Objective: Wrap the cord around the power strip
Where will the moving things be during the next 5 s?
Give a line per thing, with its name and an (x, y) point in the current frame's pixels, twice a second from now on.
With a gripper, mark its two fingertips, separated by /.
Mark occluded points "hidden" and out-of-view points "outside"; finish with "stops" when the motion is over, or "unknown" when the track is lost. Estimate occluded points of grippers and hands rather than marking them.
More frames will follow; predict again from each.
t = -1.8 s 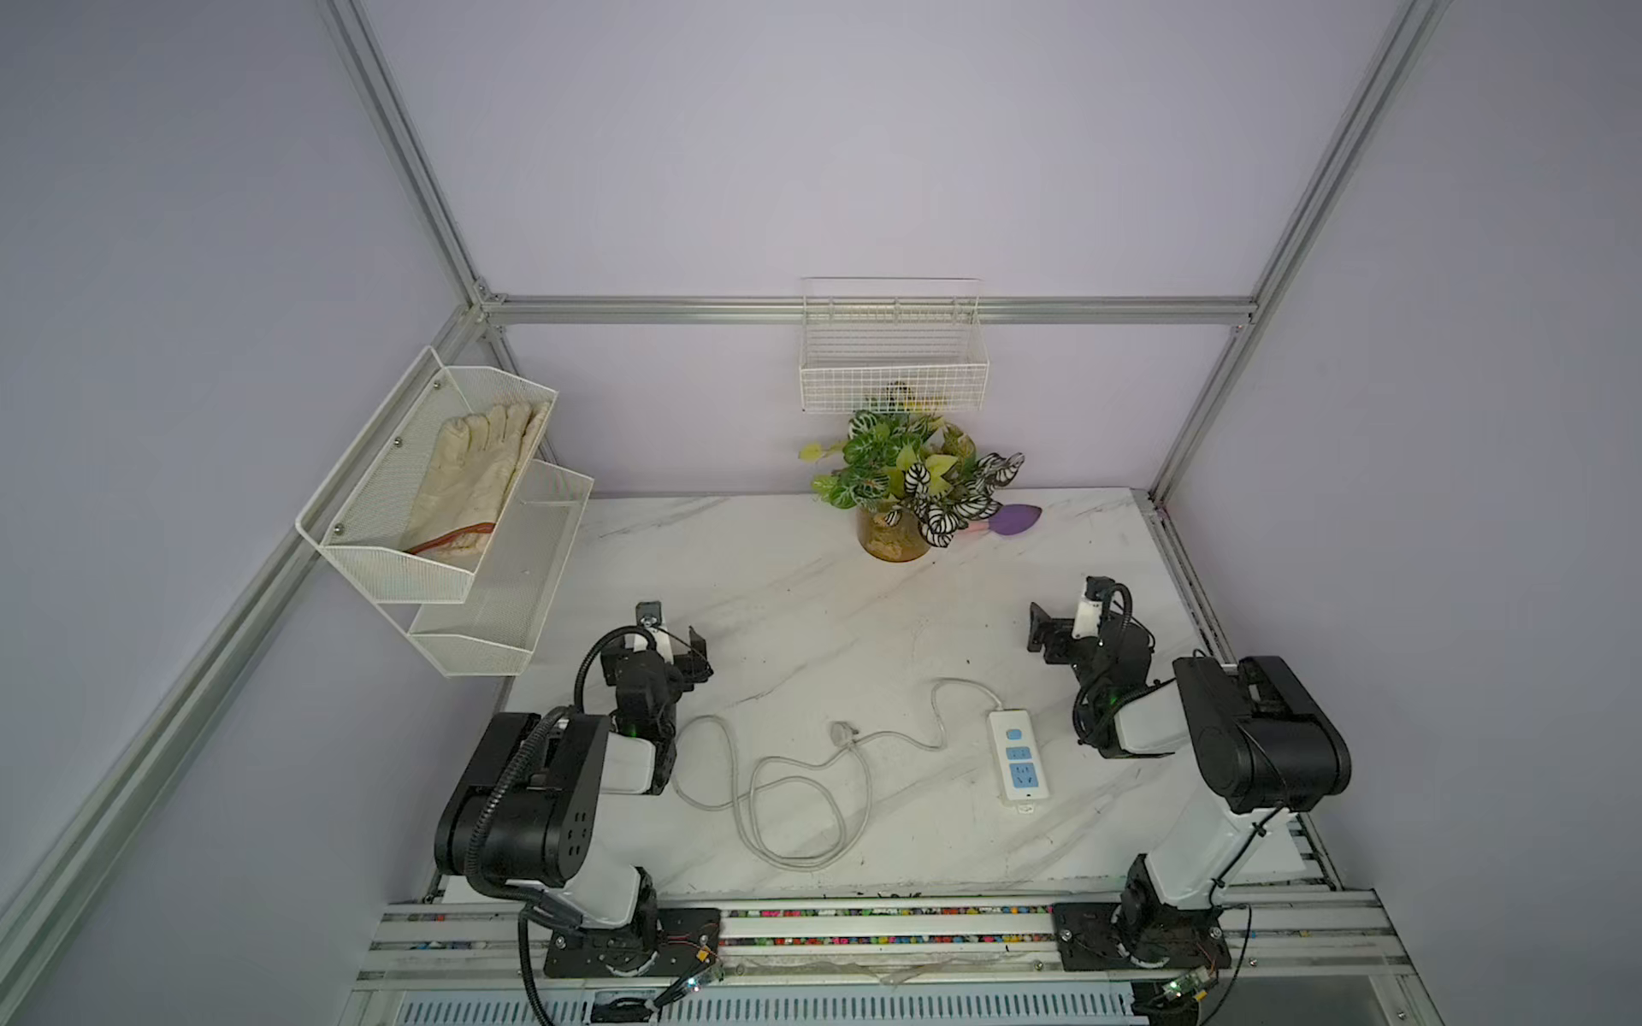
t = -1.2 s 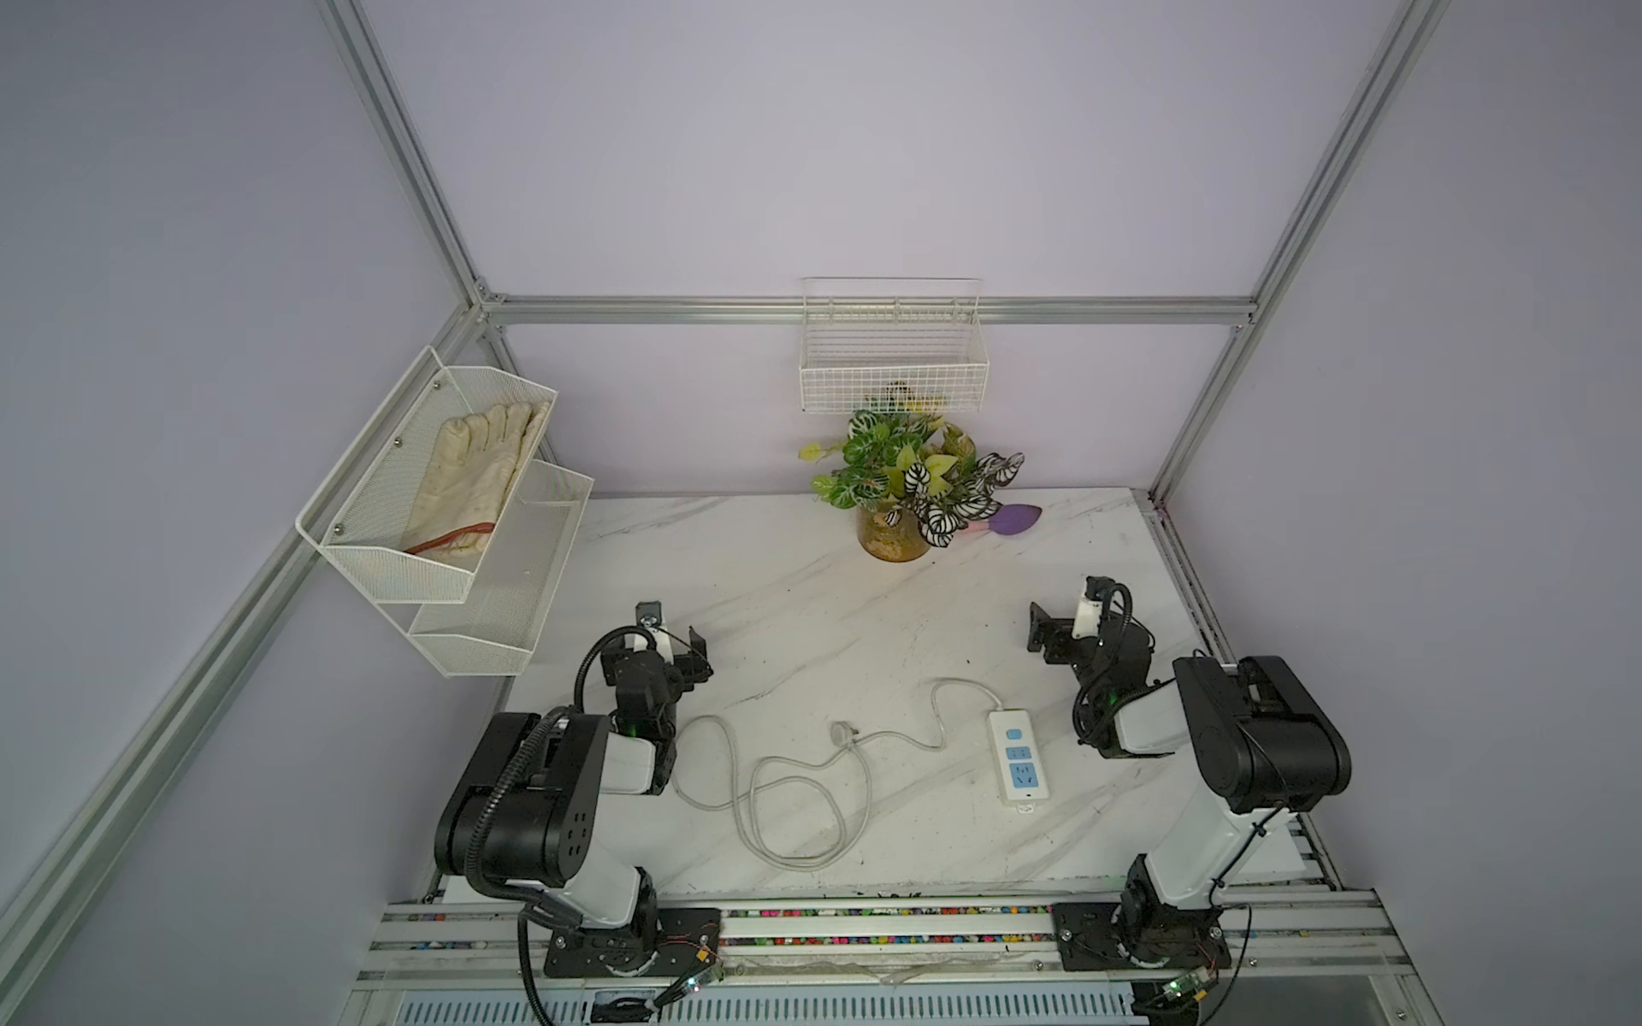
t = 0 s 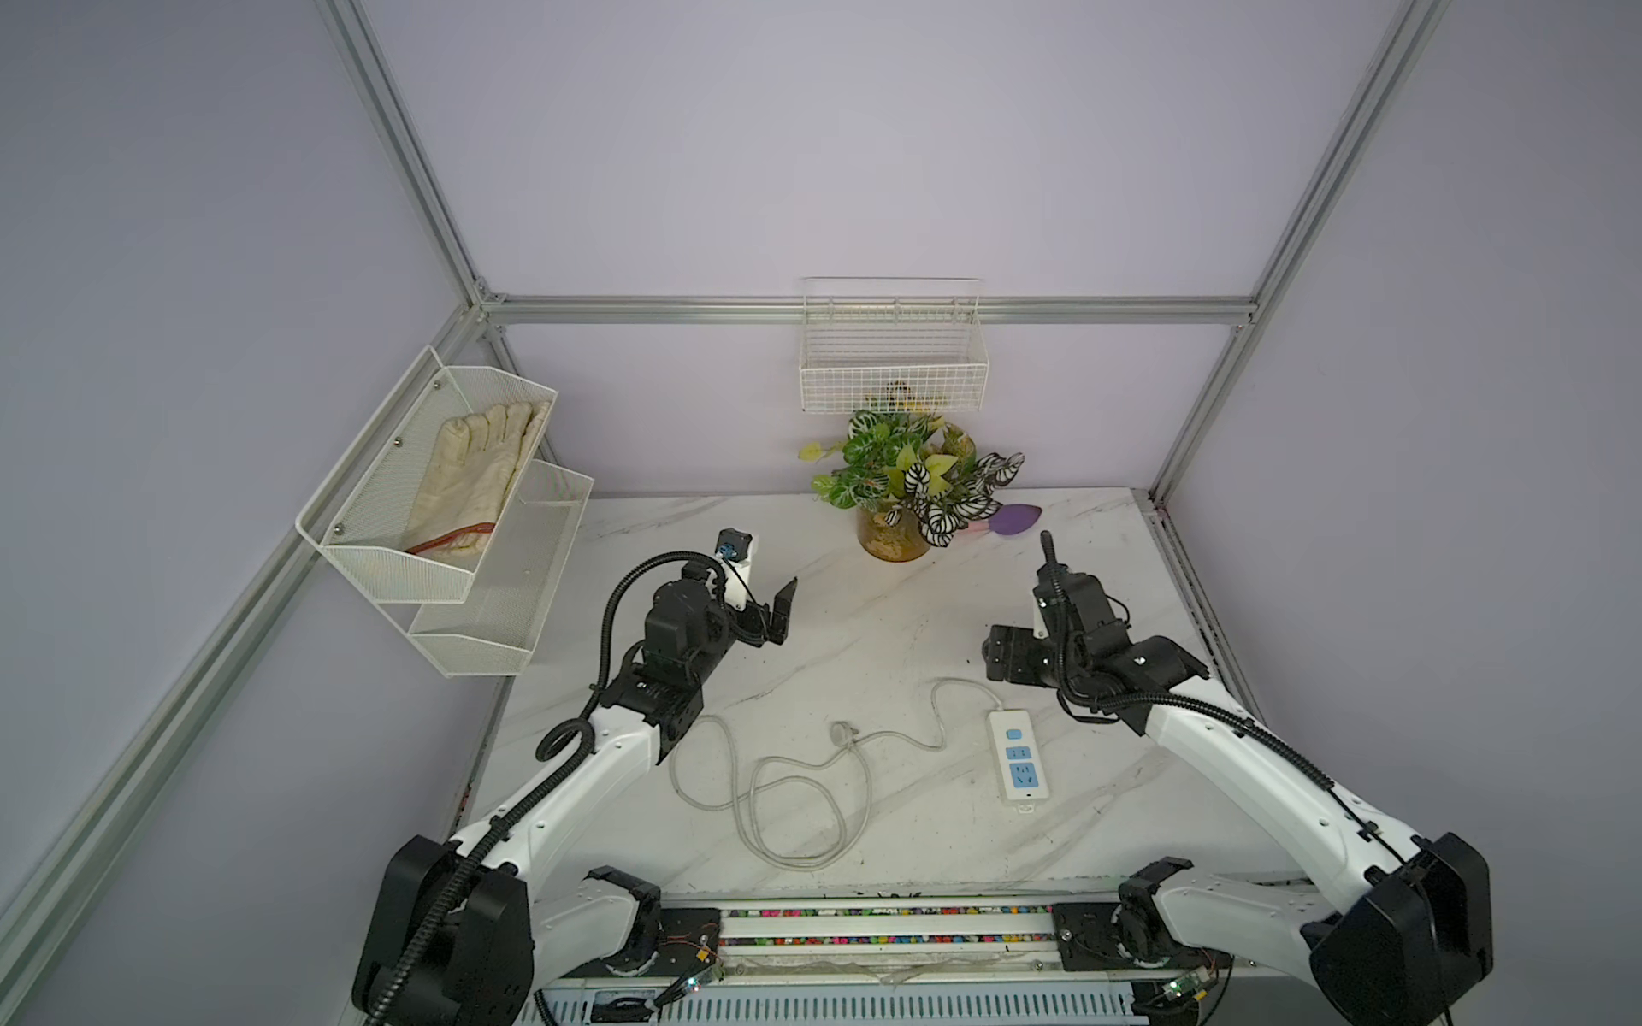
white power strip with blue sockets: (1019, 754) (1019, 754) hidden hidden hidden (959, 632) (936, 544) (931, 521) (926, 523) (943, 508) (971, 485)
white power cord: (806, 782) (806, 782) (806, 782) (806, 782) (806, 778) (807, 753) (806, 716) (821, 667) (821, 667) (828, 660) (838, 655)
robot's left gripper: (730, 559)/(792, 582) (777, 577)/(833, 612) (780, 582)/(835, 620) (783, 583)/(838, 623) (784, 586)/(839, 628) (799, 586)/(851, 637) (796, 554)/(854, 604) (821, 550)/(871, 587) (840, 562)/(875, 590) (851, 576)/(871, 591) (877, 599)/(878, 600)
robot's right gripper: (988, 647)/(1044, 654) (1001, 737)/(1061, 750) (1003, 777)/(1054, 787) (989, 780)/(1038, 788) (987, 778)/(1027, 782) (936, 667)/(974, 661) (923, 578)/(955, 570) (917, 554)/(945, 545) (915, 557)/(940, 548) (920, 548)/(943, 541) (951, 513)/(978, 511)

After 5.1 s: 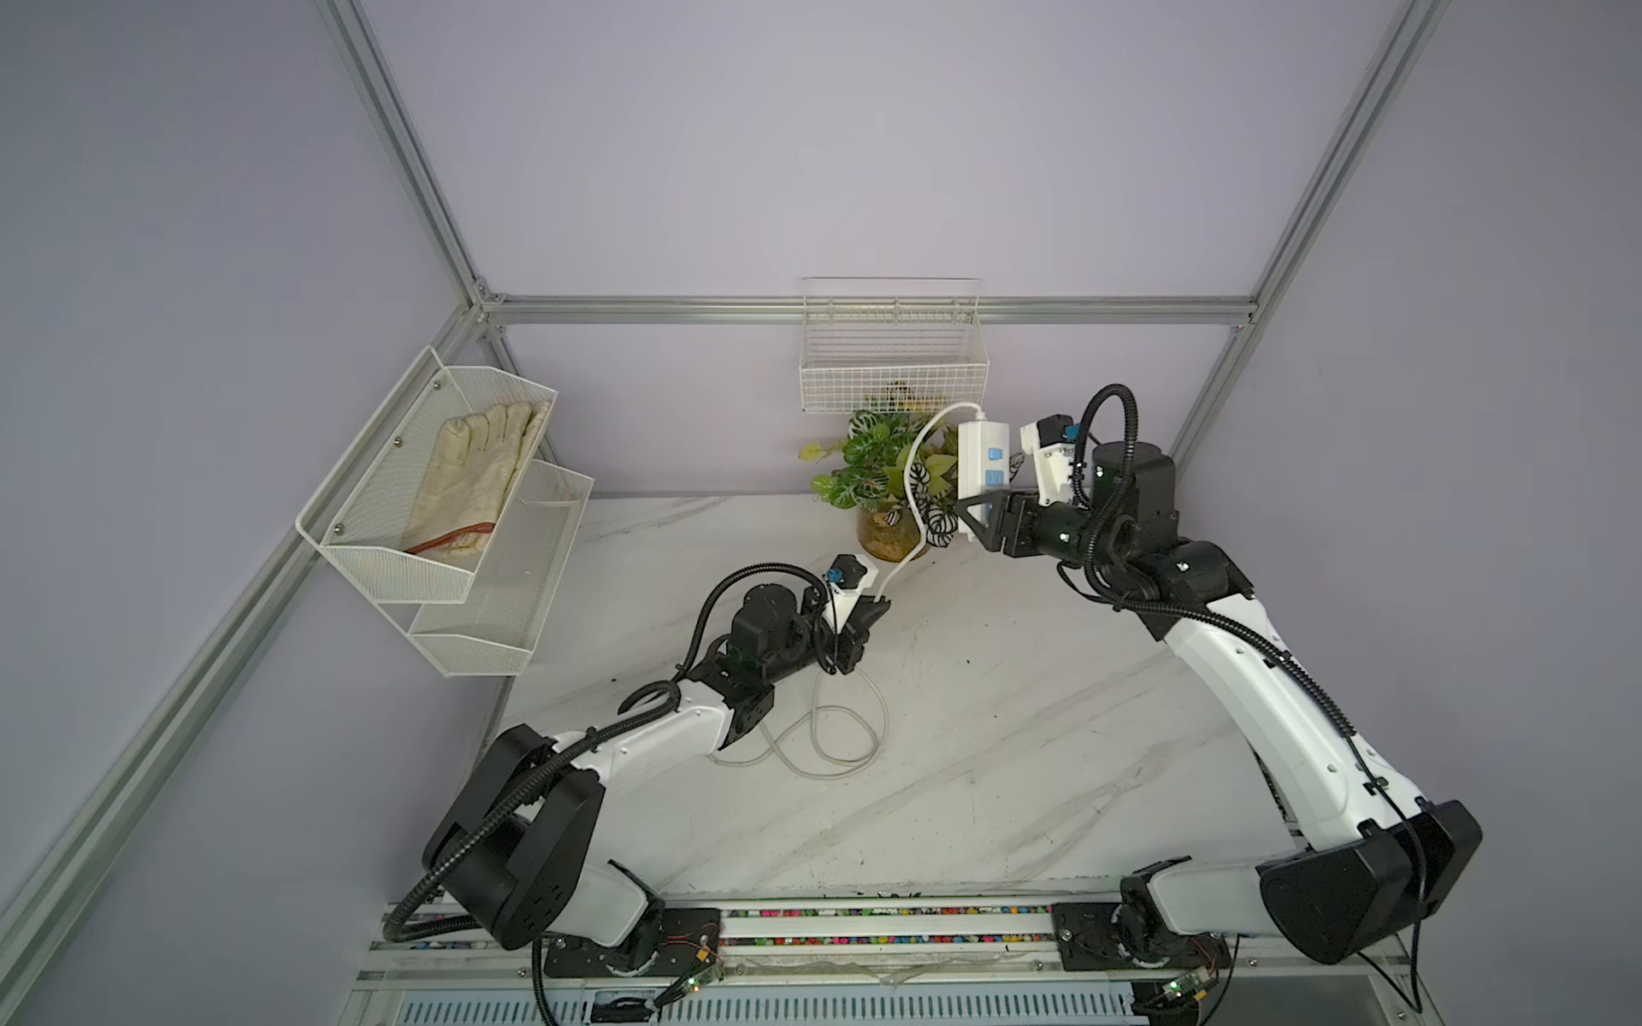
white power strip with blue sockets: (983, 477) (995, 492) (983, 534) (953, 534) (940, 569) (935, 606) (903, 646) (905, 616) (919, 582) (939, 543) (943, 531)
white power cord: (842, 654) (839, 672) (834, 687) (825, 685) (817, 694) (812, 697) (811, 700) (809, 696) (810, 686) (822, 684) (830, 678)
robot's left gripper: (886, 603)/(888, 604) (902, 605)/(904, 607) (899, 602)/(901, 604) (880, 589)/(882, 591) (856, 586)/(857, 588) (856, 562)/(857, 564) (867, 553)/(868, 555) (867, 546)/(867, 548) (857, 546)/(858, 548) (873, 585)/(874, 587) (878, 595)/(880, 597)
robot's right gripper: (959, 506)/(989, 505) (975, 522)/(1010, 517) (966, 567)/(998, 553) (939, 566)/(962, 546) (934, 605)/(945, 573) (935, 646)/(938, 610) (909, 688)/(911, 653) (909, 654)/(924, 627) (917, 617)/(940, 597) (930, 574)/(957, 560) (930, 563)/(952, 547)

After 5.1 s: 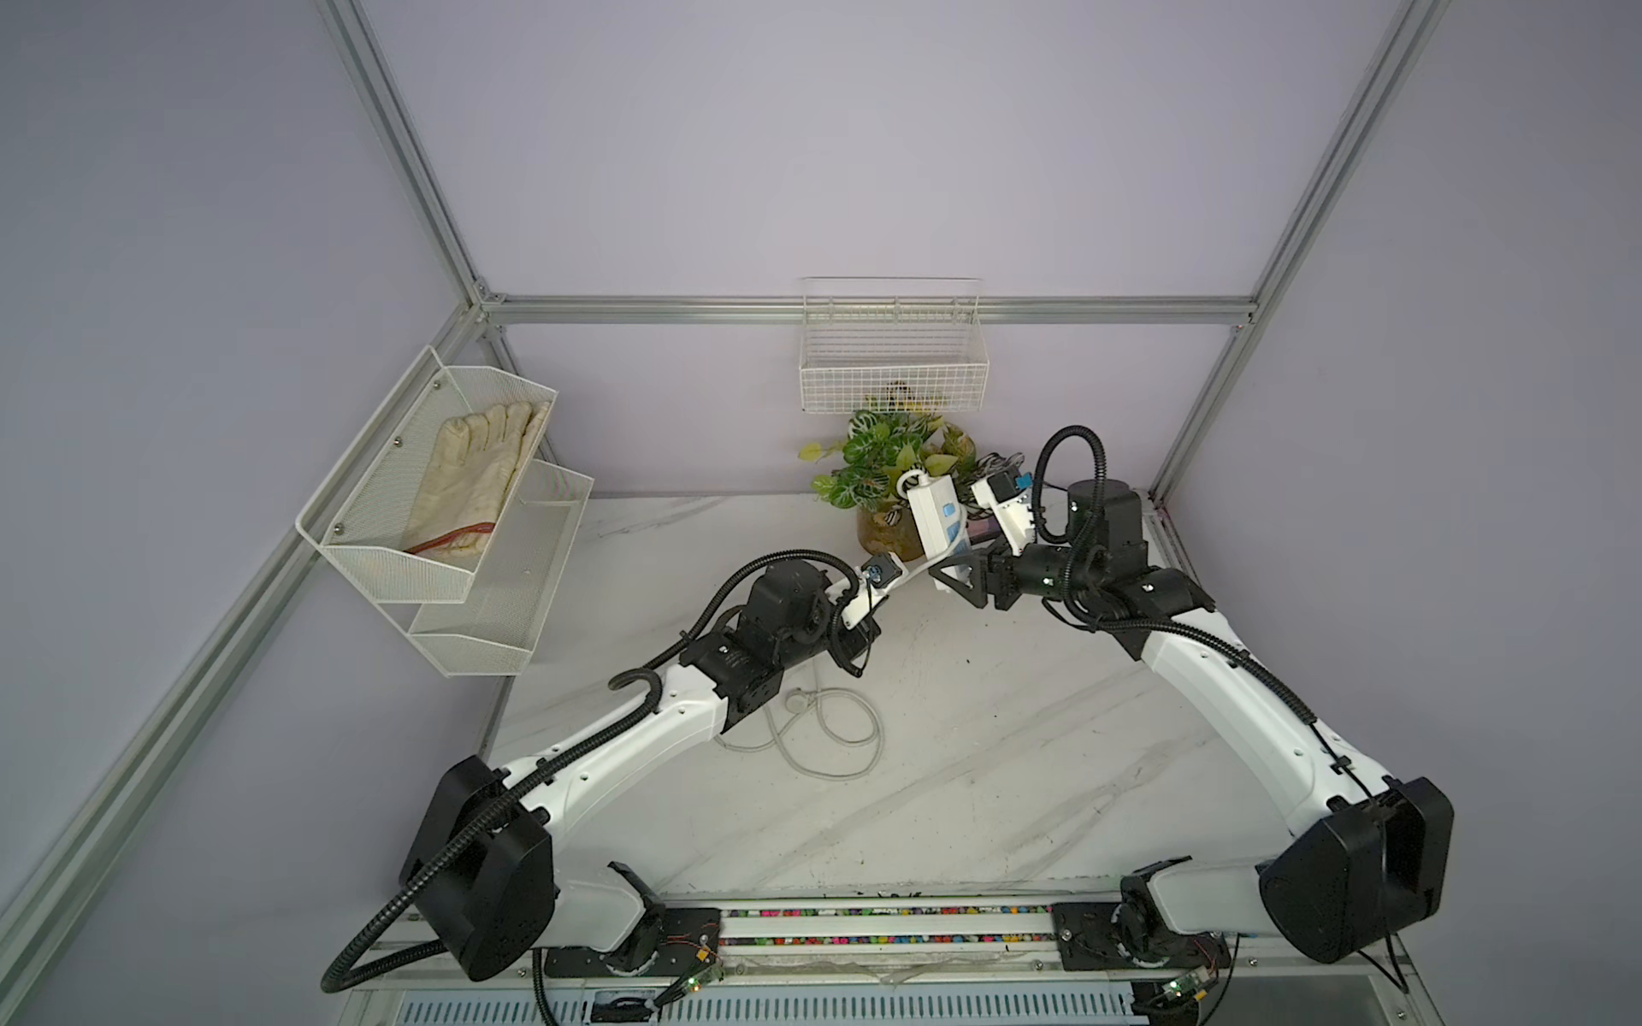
white power strip with blue sockets: (944, 528) (944, 528) (945, 520) (952, 515) (954, 513) (955, 518) (955, 562) (930, 632) (920, 652) (925, 634) (922, 608)
robot's left gripper: (881, 595)/(883, 597) (898, 592)/(904, 599) (881, 598)/(894, 612) (867, 610)/(880, 625) (870, 622)/(876, 631) (860, 623)/(862, 625) (854, 576)/(855, 578) (874, 536)/(876, 538) (861, 545)/(862, 547) (876, 551)/(877, 553) (890, 558)/(890, 560)
robot's right gripper: (932, 566)/(952, 550) (932, 566)/(948, 549) (936, 556)/(949, 538) (943, 550)/(957, 537) (944, 546)/(958, 533) (947, 552)/(959, 538) (955, 599)/(961, 577) (935, 680)/(935, 646) (930, 694)/(937, 662) (931, 671)/(947, 644) (926, 641)/(949, 618)

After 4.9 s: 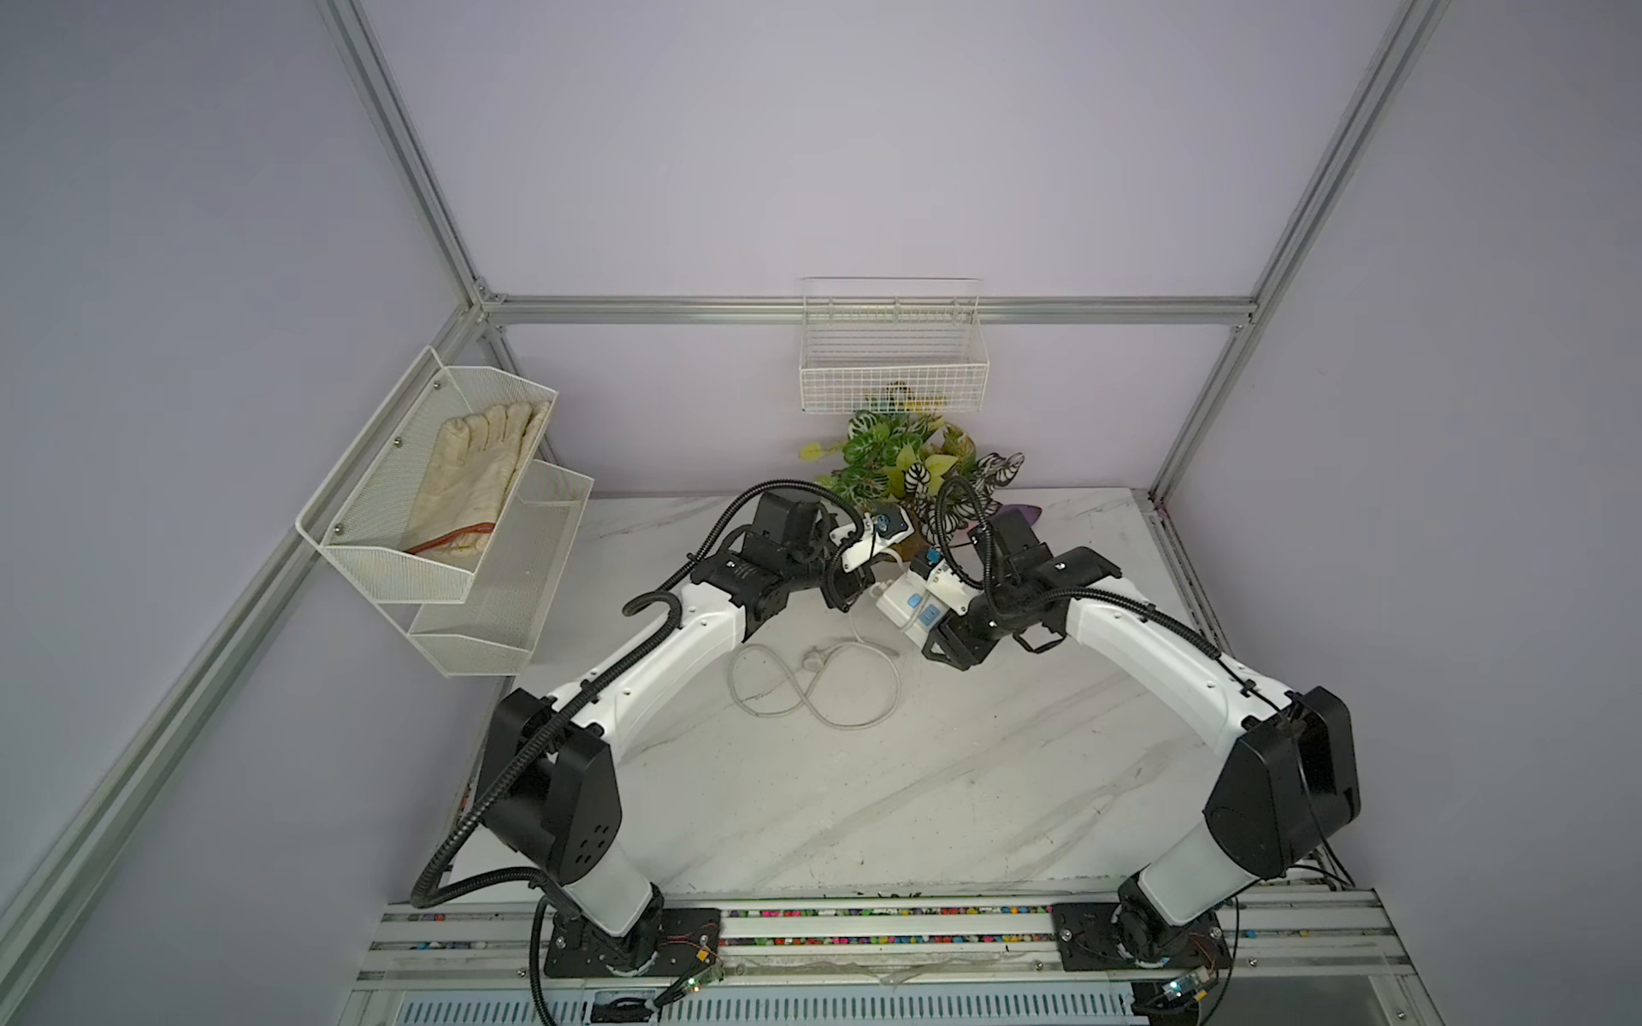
white power strip with blue sockets: (921, 613) (924, 587) (933, 593) (943, 582) (953, 569) (961, 549) (962, 533) (962, 520) (962, 512) (958, 526) (962, 599)
white power cord: (834, 659) (842, 657) (843, 655) (846, 652) (851, 649) (865, 640) (873, 637) (877, 633) (877, 629) (870, 620) (869, 615)
robot's left gripper: (885, 553)/(886, 555) (891, 570)/(892, 572) (913, 535)/(914, 537) (930, 543)/(931, 545) (934, 567)/(936, 569) (919, 585)/(928, 603) (904, 599)/(924, 634) (906, 600)/(929, 630) (921, 616)/(922, 617) (888, 577)/(889, 579) (906, 520)/(907, 522)
robot's right gripper: (929, 651)/(951, 628) (921, 620)/(946, 599) (931, 629)/(956, 606) (931, 613)/(957, 592) (931, 595)/(956, 578) (947, 588)/(971, 571) (951, 570)/(975, 552) (951, 557)/(974, 538) (949, 550)/(969, 531) (952, 564)/(966, 544) (962, 646)/(965, 611)

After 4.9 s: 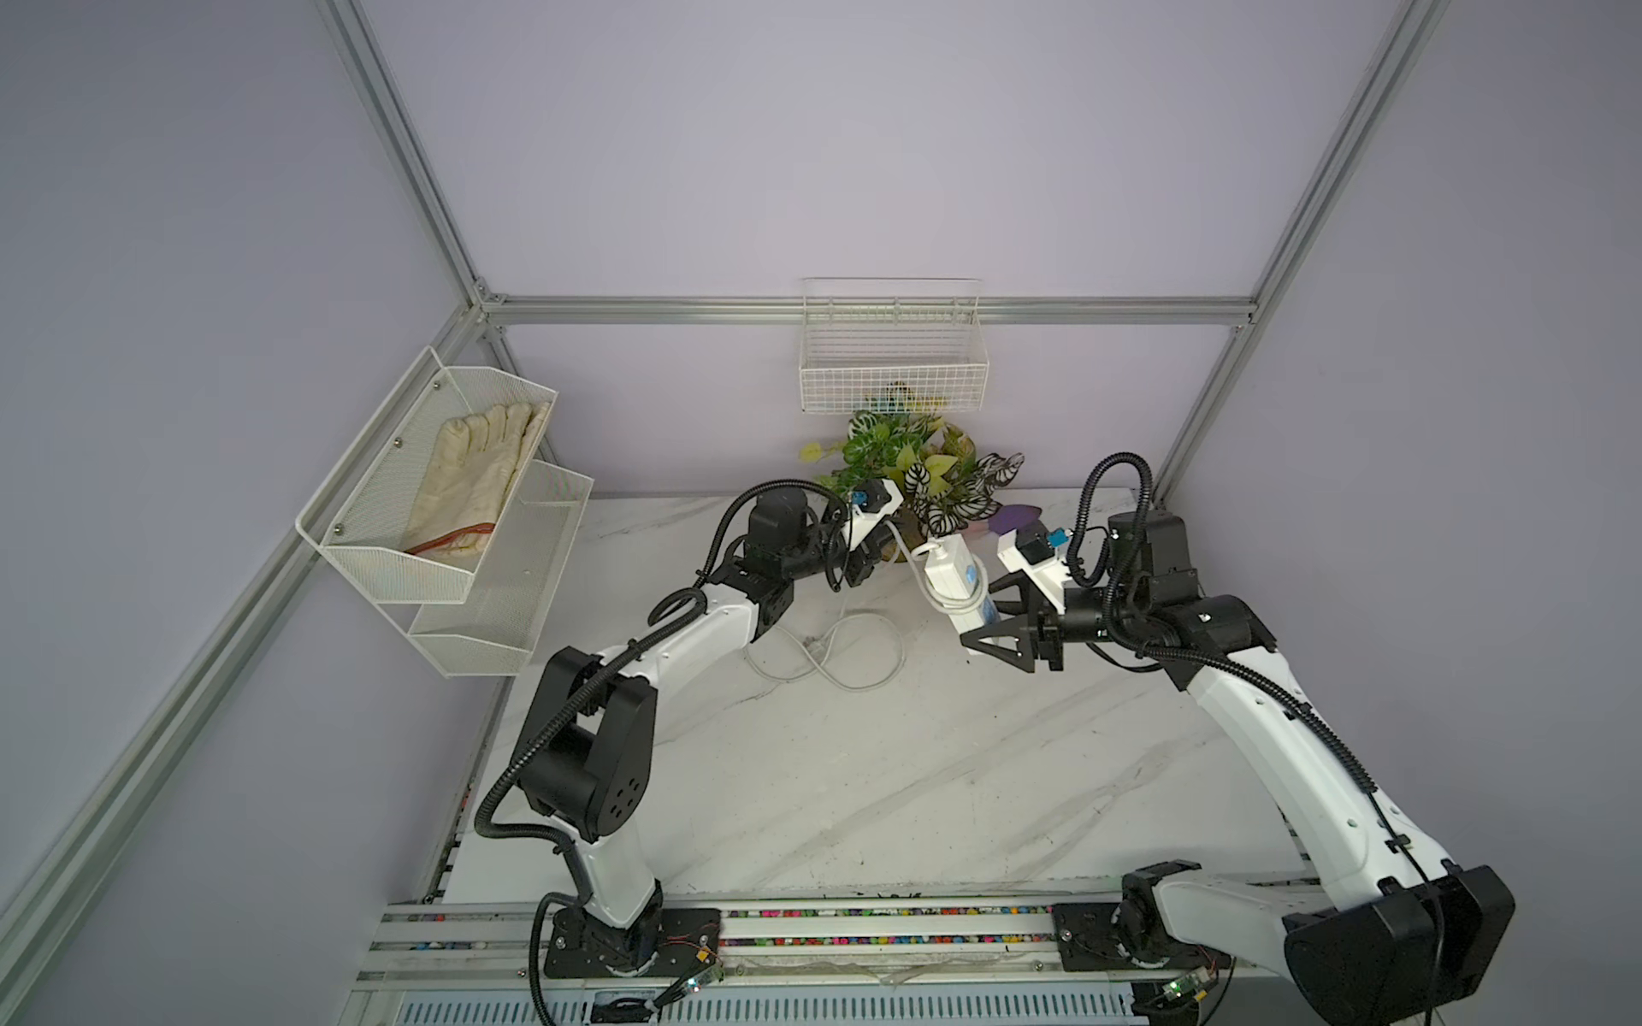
white power strip with blue sockets: (965, 595) (943, 625) (927, 648) (927, 646) (913, 651) (906, 648) (916, 631) (926, 615) (936, 601) (945, 592) (955, 583)
white power cord: (872, 613) (851, 627) (834, 639) (834, 641) (826, 646) (823, 648) (830, 645) (841, 646) (850, 644) (856, 640) (871, 636)
robot's left gripper: (904, 522)/(905, 524) (904, 538)/(905, 540) (880, 547)/(881, 549) (886, 553)/(887, 555) (888, 554)/(888, 556) (876, 548)/(876, 550) (868, 547)/(869, 549) (882, 569)/(883, 571) (895, 571)/(897, 573) (905, 566)/(906, 568) (924, 573)/(925, 575)
robot's right gripper: (962, 638)/(967, 604) (937, 687)/(939, 649) (931, 688)/(937, 652) (933, 684)/(936, 643) (917, 696)/(922, 658) (917, 687)/(929, 652) (919, 662)/(936, 630) (924, 642)/(945, 615) (933, 630)/(957, 606) (940, 623)/(965, 599) (956, 600)/(986, 578)

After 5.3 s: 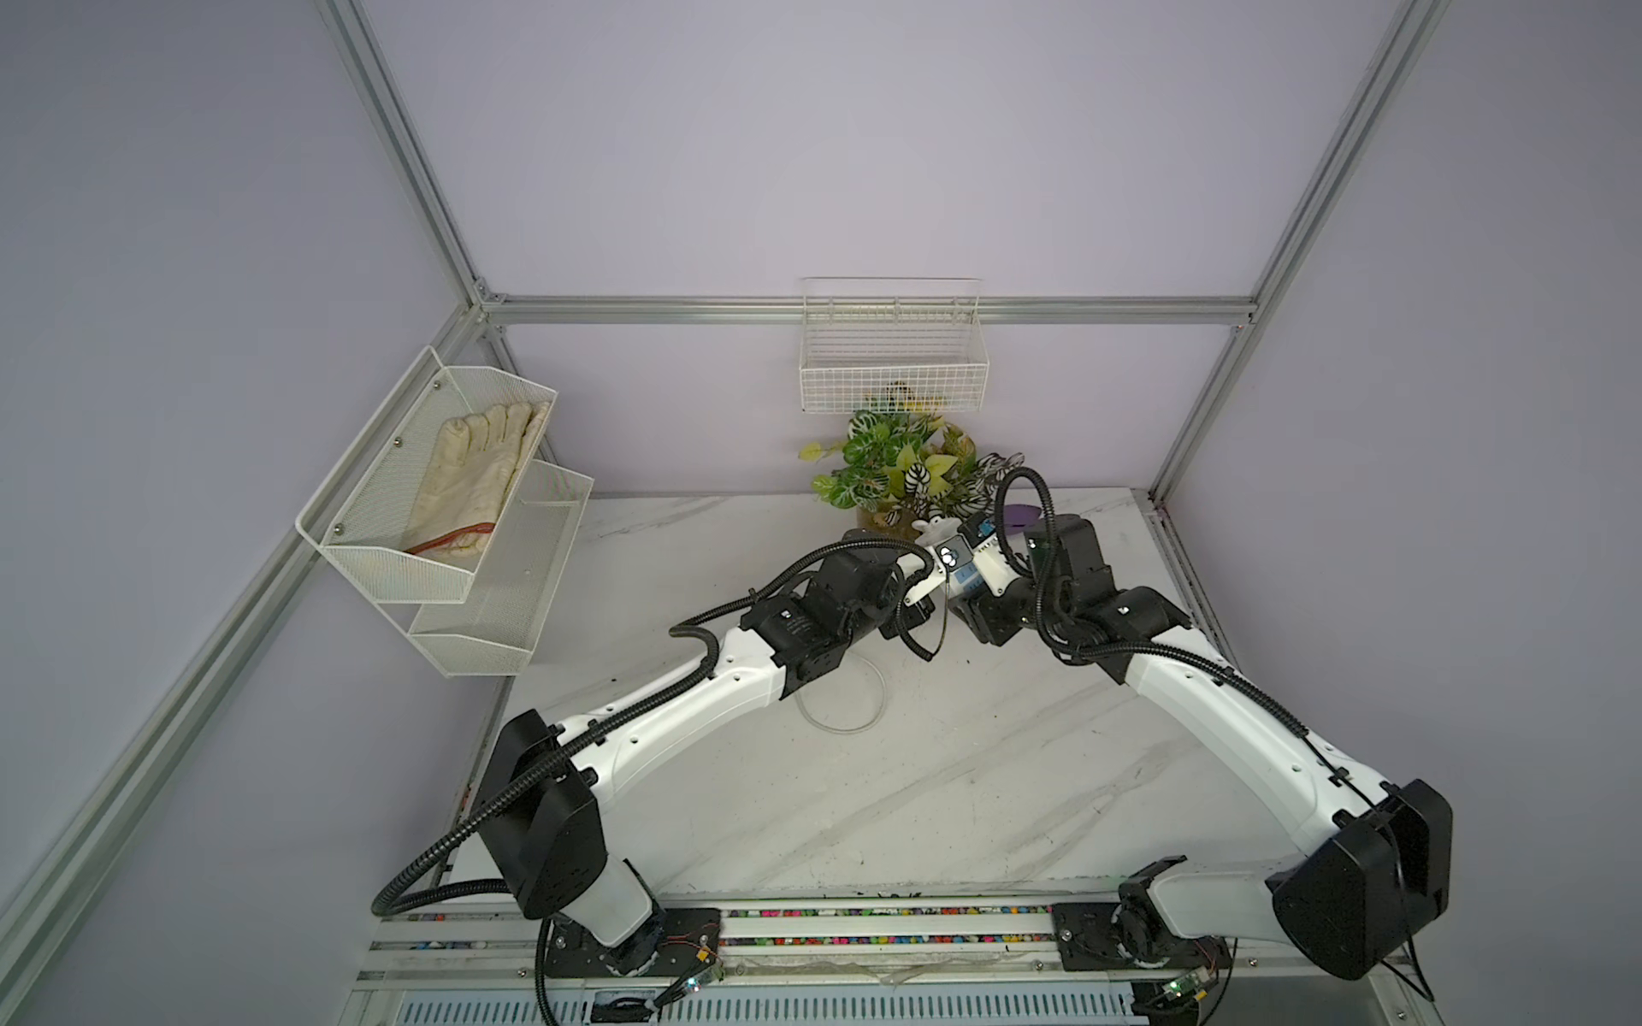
white power strip with blue sockets: (962, 577) (990, 531) (983, 510) (976, 522) (967, 521) (958, 552) (953, 599) (947, 629) (939, 643) (932, 645) (926, 644)
white power cord: (883, 634) (919, 600) (916, 590) (916, 594) (912, 591) (906, 588) (905, 598) (903, 613) (899, 622) stops
robot's left gripper: (927, 570)/(928, 573) (905, 586)/(927, 621) (879, 586)/(910, 621) (885, 600)/(908, 627) (910, 600)/(911, 601) (881, 559)/(883, 560) (902, 533)/(903, 534) (892, 545)/(893, 547) stops
robot's right gripper: (956, 599)/(986, 577) (977, 561)/(1011, 546) (967, 547)/(1000, 529) (963, 559)/(993, 540) (956, 560)/(984, 540) (943, 584)/(961, 557) (952, 648)/(959, 611) (951, 672)/(958, 634) (946, 682)/(952, 643) (943, 686)/(949, 649) (932, 666)/(947, 634)

